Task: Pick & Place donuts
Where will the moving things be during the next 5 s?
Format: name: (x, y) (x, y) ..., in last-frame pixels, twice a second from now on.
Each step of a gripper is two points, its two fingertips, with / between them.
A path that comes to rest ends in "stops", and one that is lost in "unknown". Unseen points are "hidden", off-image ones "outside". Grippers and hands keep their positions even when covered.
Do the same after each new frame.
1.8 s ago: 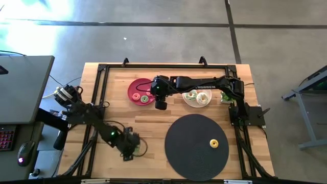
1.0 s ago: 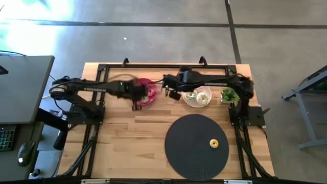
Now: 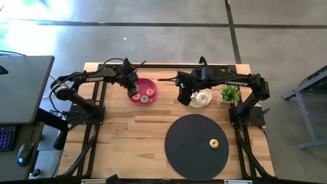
small yellow donut: (214, 144) (214, 144) (214, 144) (214, 144) (214, 144) hidden hidden hidden hidden (152, 84) (149, 85)
robot's right gripper: (184, 90)/(187, 86) (183, 85)/(185, 81) (191, 110)/(192, 104) (206, 127)/(208, 122) (212, 140)/(214, 135) (214, 143)/(216, 137) (215, 144)/(216, 139) (213, 143)/(213, 142) (187, 124)/(187, 124) (158, 90)/(158, 90) (148, 82)/(148, 82)

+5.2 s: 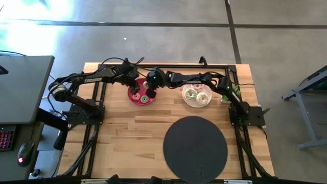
robot's left gripper: (138, 83)/(139, 86) (133, 73)/(136, 77) (135, 78)/(137, 82) (133, 79)/(135, 82) (135, 83)/(137, 86) (137, 84)/(139, 87) (135, 84)/(138, 87) (138, 81)/(141, 84) (136, 82)/(139, 85) (139, 81)/(142, 83) (132, 73)/(135, 76)
robot's right gripper: (147, 83)/(147, 83) (145, 84)/(145, 84) (141, 83)/(141, 83) (143, 85)/(143, 85) (142, 86)/(143, 84) (141, 86)/(142, 84) (143, 88)/(145, 86) (143, 88)/(145, 86) (143, 86)/(145, 84) (143, 84)/(144, 82) (152, 80)/(153, 77)

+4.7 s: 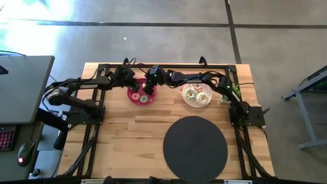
robot's left gripper: (138, 80)/(140, 82) (122, 74)/(124, 77) (120, 79)/(122, 82) (119, 78)/(121, 81) (118, 78)/(120, 81) (121, 80)/(124, 83) (126, 85)/(127, 88) (130, 95)/(130, 99) stops
robot's right gripper: (143, 82)/(144, 80) (167, 75)/(167, 73) (192, 88)/(192, 87) (204, 91)/(204, 91) stops

